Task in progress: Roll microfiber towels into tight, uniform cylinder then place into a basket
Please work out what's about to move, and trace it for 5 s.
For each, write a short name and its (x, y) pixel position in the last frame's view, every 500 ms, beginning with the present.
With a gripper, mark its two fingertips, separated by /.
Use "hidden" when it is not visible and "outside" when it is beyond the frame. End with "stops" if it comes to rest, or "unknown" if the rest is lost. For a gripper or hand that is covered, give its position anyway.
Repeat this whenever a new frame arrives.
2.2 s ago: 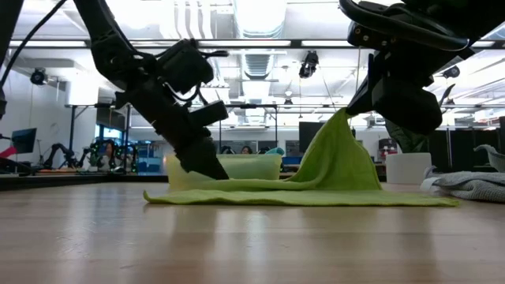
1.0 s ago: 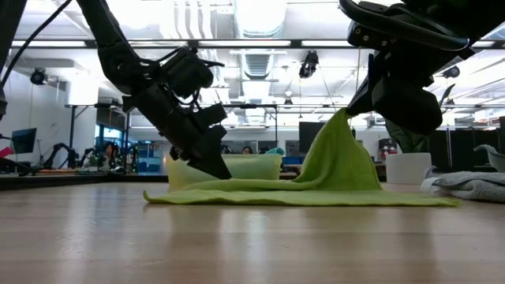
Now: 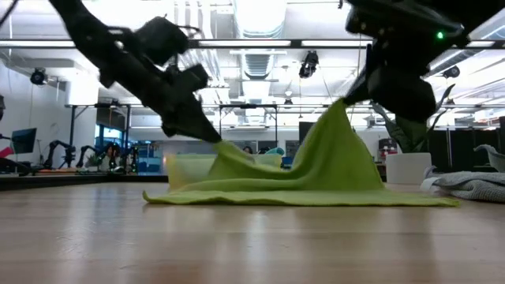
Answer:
green microfiber towel: (306, 171) (302, 159) (292, 155) (303, 157) (307, 171) (305, 174) (304, 182) (304, 191) stops
robot's left gripper: (219, 139)/(219, 139) (189, 116)/(189, 116) (190, 87)/(190, 87) (189, 106)/(189, 106) (180, 138)/(180, 138) (178, 137)/(177, 137) (168, 159)/(168, 159) (170, 163)/(170, 163) (170, 153)/(163, 151) (152, 145)/(138, 154) (178, 169)/(167, 181)
robot's right gripper: (347, 102)/(347, 102) (355, 81)/(355, 81) (370, 96)/(370, 96) (360, 88)/(360, 88) (381, 117)/(381, 117) (420, 132)/(420, 132) (428, 154)/(428, 154) (446, 175)/(442, 172) (450, 178)/(436, 169) (475, 198)/(450, 183) (496, 202)/(456, 182)

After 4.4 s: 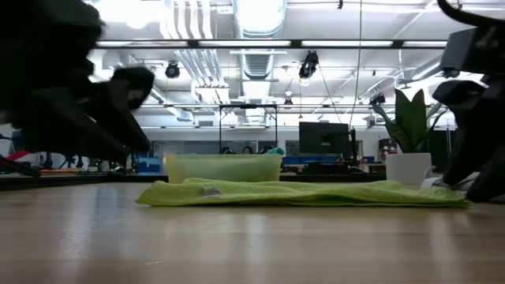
green microfiber towel: (301, 193) (301, 193) (301, 193) (301, 193) (313, 191) (343, 185) (383, 170) (383, 148) (349, 139) (318, 137) (310, 134)
robot's left gripper: (150, 145)/(135, 152) (178, 165)/(167, 177) (185, 164)/(174, 174) (188, 164)/(178, 174) (190, 162)/(180, 172) (206, 141)/(197, 150) (198, 179)/(176, 201) (212, 167)/(185, 200) (233, 146)/(206, 175) (250, 112)/(226, 132) (273, 136)/(274, 172)
robot's right gripper: (471, 197)/(449, 183) (500, 203)/(460, 182) (483, 218)/(446, 200) (456, 224)/(440, 217) (449, 219)/(447, 218) (436, 148)/(436, 148) (441, 99)/(441, 99) (408, 46)/(407, 46) (351, 16)/(351, 16) (320, 20)/(319, 20) (315, 13)/(315, 13)

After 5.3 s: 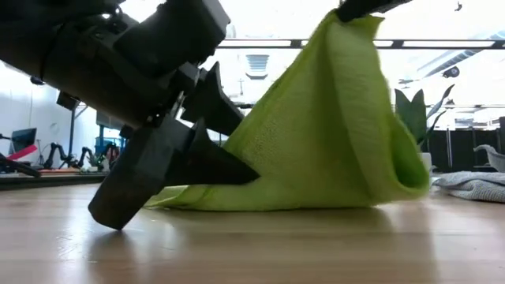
green microfiber towel: (320, 138) (355, 133) (355, 125) (363, 131) (371, 136) (382, 138) (392, 140) (391, 151) (368, 172) (339, 196) (323, 207)
robot's left gripper: (258, 136)/(258, 170) (237, 153)/(237, 185) (203, 170)/(198, 204) (189, 176)/(181, 208) (178, 215)/(170, 232) (209, 219)/(205, 233) (231, 239)/(227, 253) (222, 236)/(222, 236) (168, 199)/(168, 199) (131, 211)/(131, 211) (113, 201)/(113, 201)
robot's right gripper: (340, 18)/(340, 18) (378, 10)/(378, 10) (380, 2)/(380, 2) (396, 22)/(396, 22) (398, 22)/(398, 22) (397, 21)/(397, 21) (400, 21)/(400, 21) (414, 48)/(414, 48) outside outside outside

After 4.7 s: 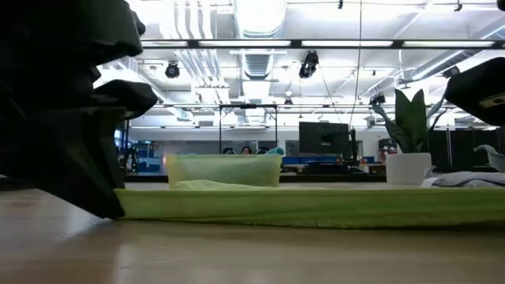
green microfiber towel: (327, 205) (320, 209) (312, 213) (304, 217) stops
robot's left gripper: (123, 208)/(123, 208) (93, 209)/(93, 209) (100, 203)/(49, 221) (118, 136)/(77, 145) (92, 208)/(38, 234) (91, 196)/(59, 214) (82, 197)/(62, 211) (99, 192)/(81, 207) (101, 178)/(85, 193) (96, 174)/(67, 200) (115, 153)/(73, 197)

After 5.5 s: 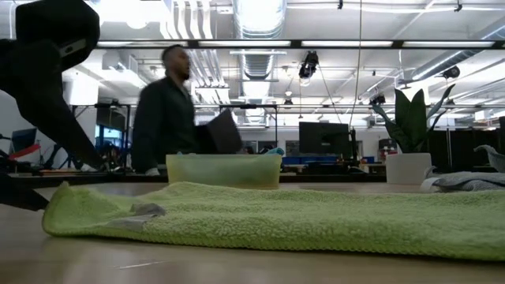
green microfiber towel: (304, 218) (304, 218) (304, 218) (304, 218) (304, 218) (304, 219) (313, 213) (326, 189) (331, 180) (331, 184) (331, 188)
robot's left gripper: (104, 166)/(64, 202) (73, 197)/(23, 233) (106, 200)/(69, 230) (93, 208)/(58, 235) (61, 230)/(60, 230) (69, 221)/(69, 221) (100, 150)/(100, 150) (159, 101)/(159, 101) (196, 89)/(196, 89) (206, 105)/(206, 105) (175, 130)/(175, 130)
robot's right gripper: outside outside outside outside outside outside outside (491, 87)/(490, 87) (433, 74)/(433, 74) (424, 105)/(424, 105) outside

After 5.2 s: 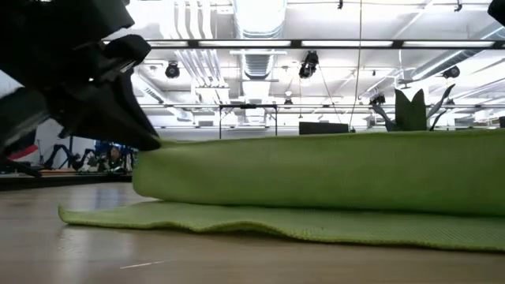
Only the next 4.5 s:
green microfiber towel: (331, 189) (324, 207) (316, 211) stops
robot's left gripper: (162, 139)/(162, 139) (142, 166)/(142, 166) (146, 163)/(146, 163) stops

